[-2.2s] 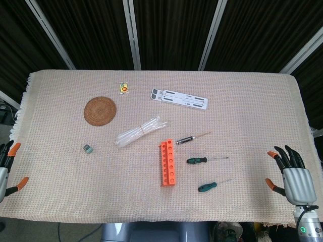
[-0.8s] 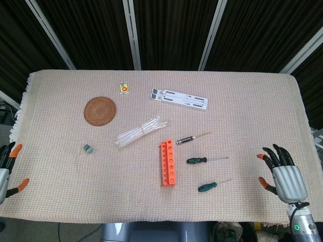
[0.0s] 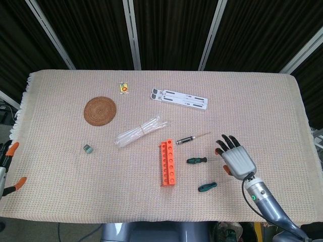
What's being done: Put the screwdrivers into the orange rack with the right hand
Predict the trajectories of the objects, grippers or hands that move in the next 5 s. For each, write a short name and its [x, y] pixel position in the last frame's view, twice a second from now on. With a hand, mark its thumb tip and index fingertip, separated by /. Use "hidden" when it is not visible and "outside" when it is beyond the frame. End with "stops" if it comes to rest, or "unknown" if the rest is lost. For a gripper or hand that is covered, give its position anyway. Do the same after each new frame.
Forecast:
green and black screwdriver: [202, 160] [202, 160] [202, 160] [202, 160] [200, 160] [197, 158] [187, 159] [176, 159] [179, 154] [177, 157] [175, 159]
left robot hand: [26, 177]/[18, 143] [26, 175]/[18, 140] [24, 174]/[16, 140] [24, 174]/[16, 139] [24, 174]/[16, 139] [24, 174]/[15, 140] [27, 175]/[20, 141] [28, 177]/[22, 143] stops
right robot hand: [224, 166]/[216, 153] [210, 166]/[200, 152] [201, 165]/[192, 152] [197, 165]/[190, 153] [196, 164]/[190, 155] [193, 163]/[189, 156] [184, 161]/[181, 153] [177, 161]/[174, 150] [181, 157]/[178, 145] [179, 160]/[175, 148] [177, 162]/[173, 151]

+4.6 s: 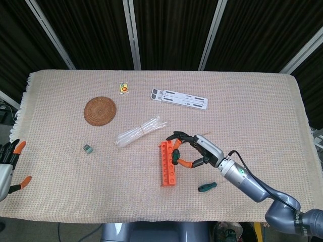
green and black screwdriver: [176, 158] [174, 159] [172, 161] [171, 161] [171, 162] [171, 170] [170, 173] [168, 172] [166, 172] stops
right robot hand: [178, 161]/[174, 149] [177, 162]/[173, 151] [174, 163]/[170, 152] [172, 164]/[169, 153] [173, 164]/[170, 154] [173, 173]/[169, 163] [172, 176]/[168, 167] [172, 178]/[165, 159] [180, 172]/[170, 149] [197, 171]/[188, 155] [210, 180]/[201, 169]

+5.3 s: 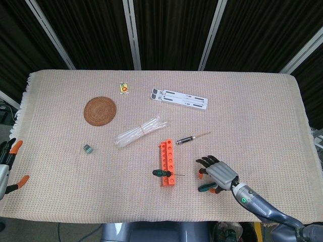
teal screwdriver: [210, 187] [210, 187] [210, 187] [210, 187] [207, 185] [199, 172] [188, 153] [180, 148] [177, 149] stops
right robot hand: [210, 190]/[200, 178] [208, 191]/[199, 181] [207, 193]/[198, 184] [207, 192]/[199, 185] [204, 190]/[199, 183] [197, 177]/[194, 169] [188, 156]/[187, 146] [181, 151]/[180, 140] [177, 152]/[177, 142] [175, 152]/[175, 142] [174, 154]/[175, 144]

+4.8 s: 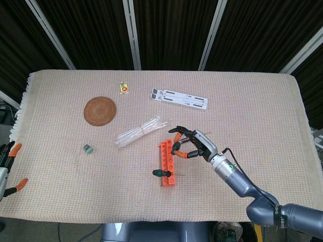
teal screwdriver: [175, 149] [175, 154] [172, 159] stops
right robot hand: [175, 152]/[175, 142] [174, 157]/[174, 148] [172, 163]/[170, 152] [177, 156]/[173, 140] [188, 147]/[182, 132] [191, 143]/[183, 132] [186, 144]/[178, 135] [185, 144]/[177, 136] [185, 143]/[179, 136] [186, 141]/[181, 136] [187, 139]/[183, 135]

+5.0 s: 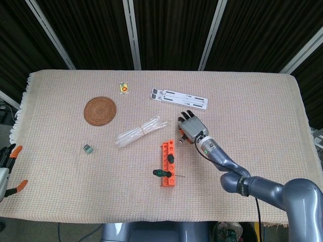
black and silver screwdriver: [187, 135] [186, 134] [178, 132] [174, 130] [177, 129] [176, 131] [173, 136] [172, 136] [172, 138] stops
left robot hand: [27, 180]/[22, 146] [33, 180]/[29, 146] [35, 181]/[32, 146] [35, 181]/[33, 147] [35, 181]/[32, 147] [34, 182]/[31, 147] [33, 183]/[29, 148] [32, 183]/[29, 148] [33, 183]/[29, 148] [32, 182]/[28, 147] [32, 179]/[27, 145]
right robot hand: [187, 139]/[183, 135] [184, 138]/[182, 133] [176, 136]/[175, 131] [171, 134]/[171, 129] [173, 133]/[173, 128] [173, 135]/[173, 130] [170, 141]/[169, 136] [169, 141]/[169, 136] [171, 143]/[169, 137] [170, 143]/[167, 128] [187, 139]/[182, 121]

